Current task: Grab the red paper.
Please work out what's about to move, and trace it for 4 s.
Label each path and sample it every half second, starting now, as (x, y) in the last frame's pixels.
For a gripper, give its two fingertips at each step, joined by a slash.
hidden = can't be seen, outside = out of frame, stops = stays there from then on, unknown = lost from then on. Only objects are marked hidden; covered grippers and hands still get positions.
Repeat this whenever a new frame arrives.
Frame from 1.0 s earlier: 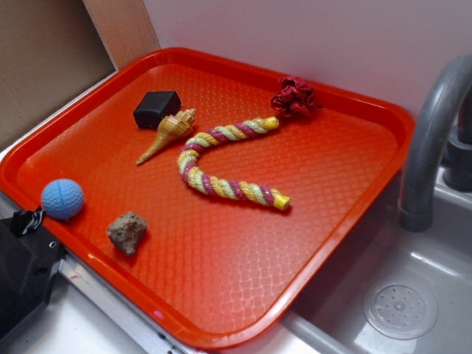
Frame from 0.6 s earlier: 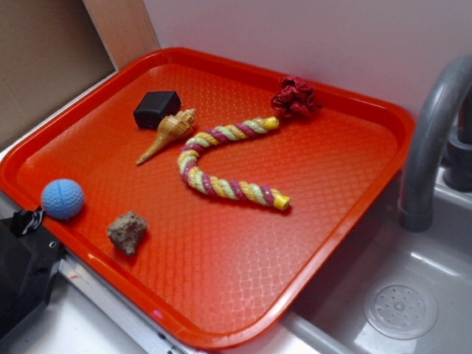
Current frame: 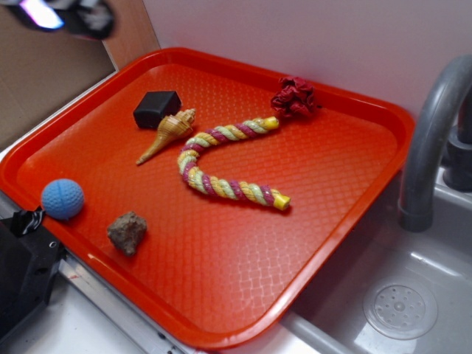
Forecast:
crumpled red paper: (294, 97) (294, 97) (294, 97) hidden (294, 97) (302, 91) (308, 87) hidden (184, 50)
robot's right gripper: (75, 21)/(118, 24) (200, 49)/(248, 55) (239, 60)/(287, 73) (271, 93)/(313, 110) (285, 95)/(326, 113) (291, 92)/(324, 106) (292, 97)/(310, 105) (254, 90)/(270, 97) (165, 77)/(184, 81)

